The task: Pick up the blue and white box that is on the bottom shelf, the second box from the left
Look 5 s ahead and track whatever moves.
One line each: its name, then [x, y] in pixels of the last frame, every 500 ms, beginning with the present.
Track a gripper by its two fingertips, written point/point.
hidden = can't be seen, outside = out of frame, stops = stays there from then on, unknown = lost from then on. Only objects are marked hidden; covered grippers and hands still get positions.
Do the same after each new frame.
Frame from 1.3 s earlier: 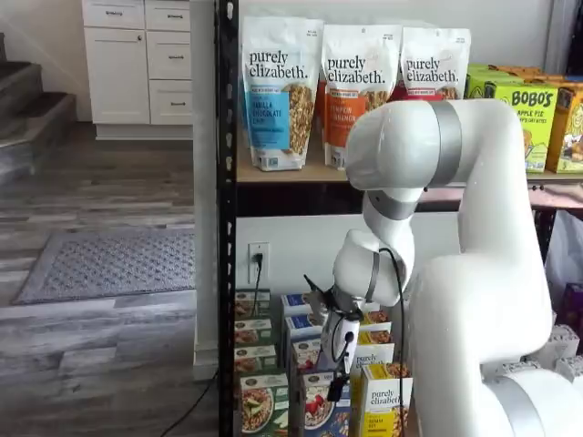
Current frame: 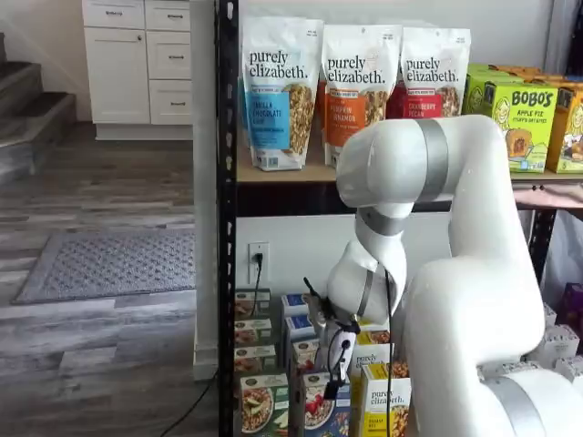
robot gripper: [329, 399]/[324, 383] [329, 398]/[324, 383] [330, 401]/[325, 385] [331, 407]/[326, 391] [331, 412]/[326, 395] [331, 410]/[327, 396] [331, 409]/[328, 396] stops

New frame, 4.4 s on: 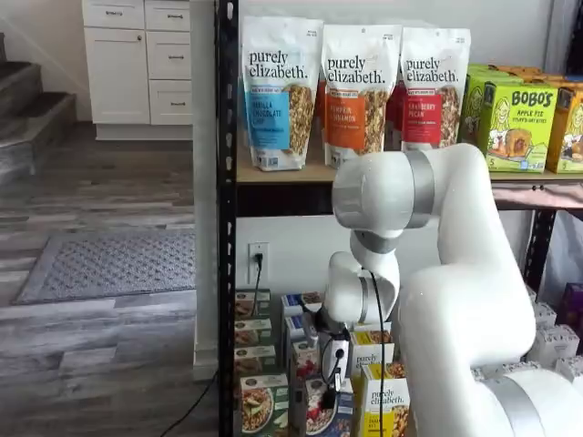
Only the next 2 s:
robot gripper: [327, 408]/[325, 401] [329, 408]/[327, 400] [331, 408]/[328, 400] [332, 406]/[330, 398] [331, 397]/[328, 389]

